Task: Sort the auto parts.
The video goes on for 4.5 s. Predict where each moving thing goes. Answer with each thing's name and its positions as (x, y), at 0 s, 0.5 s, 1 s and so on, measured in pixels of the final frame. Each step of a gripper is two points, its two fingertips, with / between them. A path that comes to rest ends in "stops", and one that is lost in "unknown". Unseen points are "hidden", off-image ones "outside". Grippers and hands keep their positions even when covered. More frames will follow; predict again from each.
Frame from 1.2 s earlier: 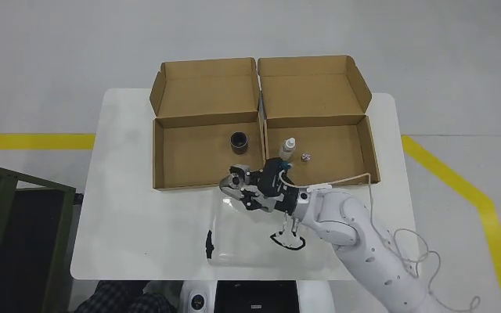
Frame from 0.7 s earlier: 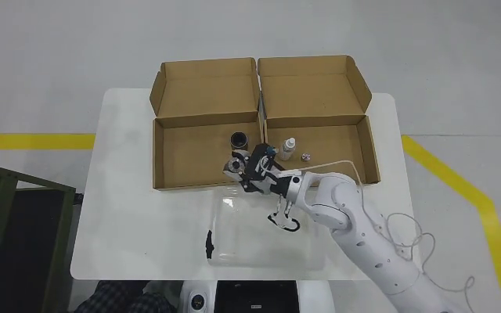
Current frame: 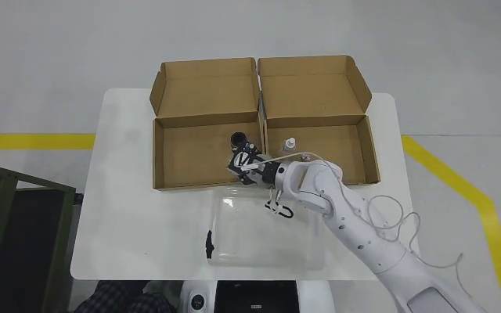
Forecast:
robot's right gripper: (226, 169)/(233, 155) (226, 169)/(231, 156) (228, 170)/(234, 157) (228, 173)/(236, 153) (216, 169)/(225, 146) (232, 187)/(248, 153) (290, 199)/(331, 157) (339, 199)/(392, 169) (355, 203)/(414, 176) (355, 203)/(414, 176)

